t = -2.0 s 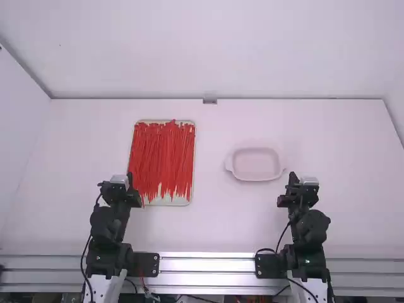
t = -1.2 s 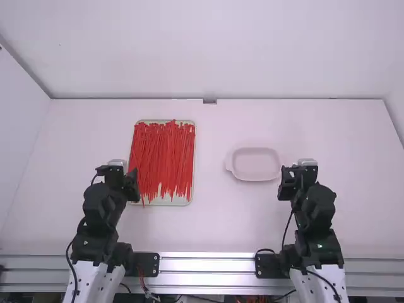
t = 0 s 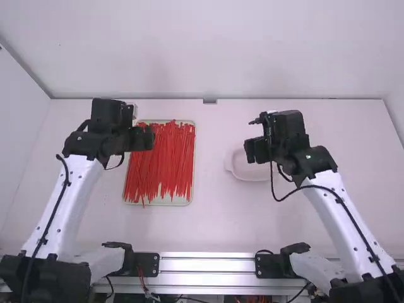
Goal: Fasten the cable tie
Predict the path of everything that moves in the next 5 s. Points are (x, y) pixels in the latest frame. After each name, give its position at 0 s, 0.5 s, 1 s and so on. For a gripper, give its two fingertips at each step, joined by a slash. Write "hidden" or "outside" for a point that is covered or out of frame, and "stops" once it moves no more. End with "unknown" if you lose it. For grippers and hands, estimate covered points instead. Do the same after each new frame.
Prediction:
robot's left gripper: (129, 139)/(155, 137) (135, 129)/(162, 127) (145, 123)/(169, 120) (156, 119)/(170, 117) (164, 123)/(173, 123) (167, 121)/(173, 121) (166, 125)/(172, 125) (167, 131)/(172, 130) stops
robot's right gripper: (245, 145)/(271, 138) (231, 151)/(258, 141) (229, 154)/(256, 143) (231, 153)/(258, 143) (235, 150)/(262, 142) (232, 150)/(259, 141) stops

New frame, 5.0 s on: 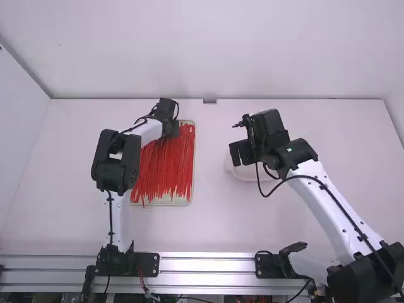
red cable tie: (172, 158) (169, 155) (156, 141) (150, 161) (159, 164) (171, 163) (180, 160) (193, 153) (210, 140) (223, 120) (207, 123)
robot's left gripper: (168, 130)/(170, 130) (163, 115)/(164, 115) (140, 91)/(141, 91) (136, 123)/(137, 123) (143, 130)/(144, 130) (154, 125)/(155, 125) (158, 124)/(159, 124) (161, 119)/(164, 119) (156, 110)/(167, 116) (173, 90)/(180, 110) (188, 91)/(189, 120)
robot's right gripper: (231, 150)/(258, 142) (231, 150)/(258, 141) (229, 147)/(256, 138) (204, 146)/(230, 132) (177, 160)/(199, 137) (168, 170)/(186, 145) (172, 159)/(177, 151) (175, 155)/(175, 155) (202, 131)/(202, 131) (216, 113)/(216, 113) (198, 119)/(198, 119)

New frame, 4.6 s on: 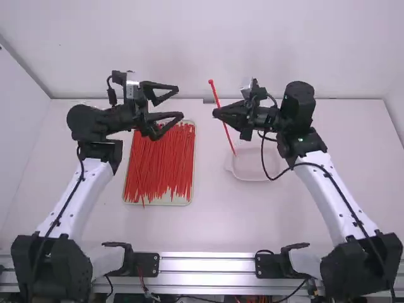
red cable tie: (222, 118) (203, 124) (193, 129) (193, 127) (194, 126) (193, 118) (196, 110) (217, 89) (253, 68) (288, 67) (297, 68)
robot's left gripper: (178, 89)/(182, 114) (187, 90)/(189, 118) (188, 93)/(188, 110) (188, 99)/(188, 99) (192, 95)/(192, 95) (192, 83)/(192, 83) (192, 77)/(192, 84) (189, 71)/(192, 97) (186, 73)/(195, 95) (184, 70)/(195, 93) (184, 70)/(195, 93)
robot's right gripper: (214, 112)/(214, 112) (195, 120)/(195, 120) (183, 126)/(183, 126) (185, 126)/(185, 126) (187, 134)/(187, 127) (190, 150)/(189, 139) (190, 147)/(190, 147) (207, 127)/(207, 127) (242, 91)/(242, 91) (282, 83)/(282, 83) (295, 99)/(295, 99)

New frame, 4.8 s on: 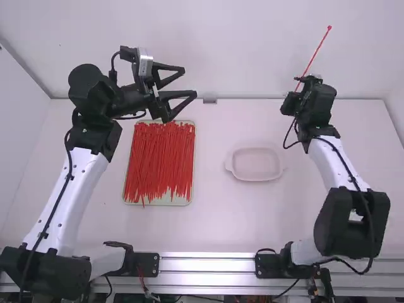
red cable tie: (309, 67) (281, 70) (253, 74) (229, 82) (219, 90) (214, 96) (211, 99) (205, 111) (205, 126) (207, 137) (206, 135)
robot's left gripper: (184, 70)/(195, 93) (182, 68)/(195, 89) (174, 62)/(191, 75) (177, 56)/(194, 65) (194, 58)/(207, 66) (200, 59)/(200, 59) (199, 63)/(199, 63) (196, 77)/(196, 77) (212, 100)/(212, 100) (213, 115)/(213, 115) (213, 117)/(213, 117)
robot's right gripper: (291, 92)/(291, 92) (287, 104)/(287, 104) (258, 103)/(258, 103) (247, 110)/(247, 110) (243, 117)/(243, 117) (240, 119)/(240, 119) (217, 123)/(246, 119) (186, 158)/(216, 137) (208, 158)/(237, 129) (208, 156)/(224, 122) (206, 157)/(204, 124)

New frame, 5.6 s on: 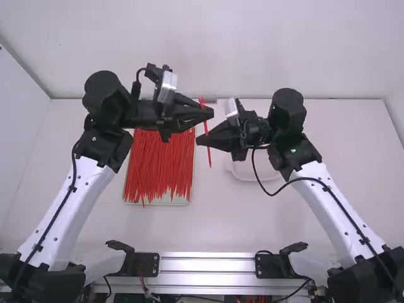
red cable tie: (206, 132) (207, 131) (200, 126) (192, 121) (188, 118) (187, 119) (187, 128) (185, 138) (190, 138) (193, 139) (193, 138)
robot's left gripper: (213, 112)/(213, 113) (212, 107)/(212, 107) (212, 105)/(212, 107) (206, 97)/(206, 97) (193, 85)/(193, 85) (187, 84)/(187, 84) (188, 93)/(188, 93) (189, 100)/(189, 100) (191, 102)/(191, 102) (195, 103)/(195, 103) (195, 104)/(195, 104)
robot's right gripper: (197, 141)/(197, 141) (197, 137)/(197, 137) (196, 135)/(196, 135) (200, 147)/(198, 115) (218, 147)/(219, 114) (217, 149)/(219, 113) (203, 160)/(197, 129) (194, 165)/(186, 146) (193, 163)/(188, 152) (194, 160)/(192, 155) (193, 158)/(193, 158)

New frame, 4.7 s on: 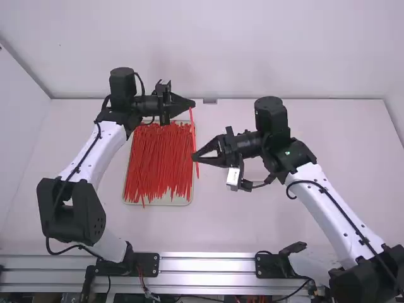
red cable tie: (194, 140) (193, 136) (193, 134) (195, 134) (195, 126) (196, 125) (198, 127) (200, 130) stops
robot's left gripper: (195, 104)/(195, 104) (195, 104)/(195, 104) (196, 104)/(196, 104) (199, 105)/(199, 105) (199, 99)/(199, 99) (199, 94)/(199, 94) (199, 95)/(199, 95) (206, 107)/(206, 107) (207, 111)/(207, 111) (208, 111)/(208, 111) (208, 115)/(208, 115)
robot's right gripper: (193, 158)/(193, 158) (193, 158)/(193, 158) (192, 155)/(192, 155) (193, 157)/(193, 157) (188, 131)/(188, 131) (196, 133)/(196, 133) (200, 131)/(200, 131) (197, 138)/(197, 138) stops

